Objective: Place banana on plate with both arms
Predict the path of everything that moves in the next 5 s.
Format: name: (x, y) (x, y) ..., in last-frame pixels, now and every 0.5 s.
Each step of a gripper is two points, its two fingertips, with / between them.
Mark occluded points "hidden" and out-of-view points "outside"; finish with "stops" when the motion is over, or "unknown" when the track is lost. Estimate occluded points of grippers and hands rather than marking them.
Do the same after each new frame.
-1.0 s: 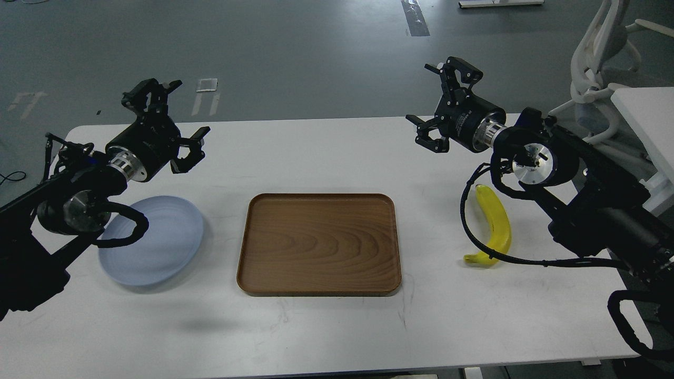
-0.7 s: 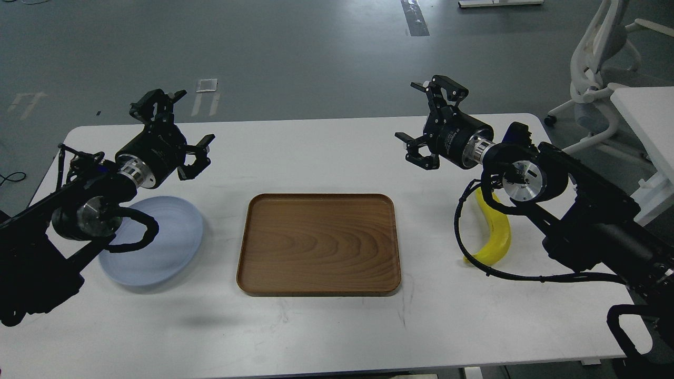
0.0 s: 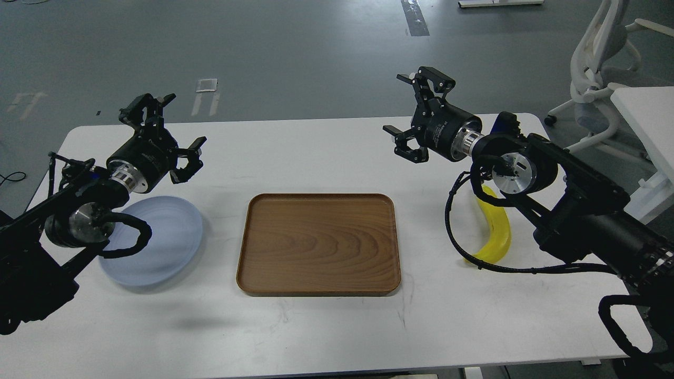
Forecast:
robot's left gripper: (168, 94)/(198, 133) (168, 89)/(199, 128) (172, 91)/(202, 129) (176, 94)/(205, 133) (181, 73)/(179, 106) (154, 168)/(116, 163) (122, 213)/(85, 212) (121, 228)/(85, 228) (130, 230)/(98, 231) (114, 237)/(110, 237) (112, 229)/(112, 229)

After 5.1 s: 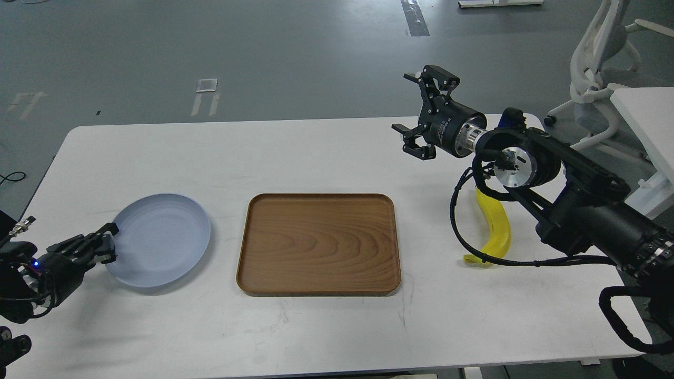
light blue plate: (158, 240) (253, 189) (335, 224) (333, 238) stops
yellow banana: (494, 226) (494, 226) (494, 226) (494, 226) (494, 226) (494, 226) (492, 225) (474, 209) (417, 199) (346, 224) (343, 239)
robot's left gripper: (117, 226)/(117, 226) (220, 164)/(220, 164) (308, 190)/(308, 190) (313, 206)/(300, 199) (315, 134)/(288, 138) (239, 30)/(253, 76) (197, 33)/(221, 77) (185, 26)/(211, 70) (185, 31)/(210, 74) (179, 38)/(204, 81) (179, 39)/(204, 82)
robot's right gripper: (410, 74)/(397, 120) (434, 45)/(416, 93) (455, 36)/(436, 85) (457, 36)/(438, 85) (475, 31)/(456, 81) (486, 150)/(519, 161) (499, 210)/(530, 213) (496, 213)/(496, 213) (397, 180)/(397, 180) (341, 210)/(343, 210) (328, 226)/(360, 212)

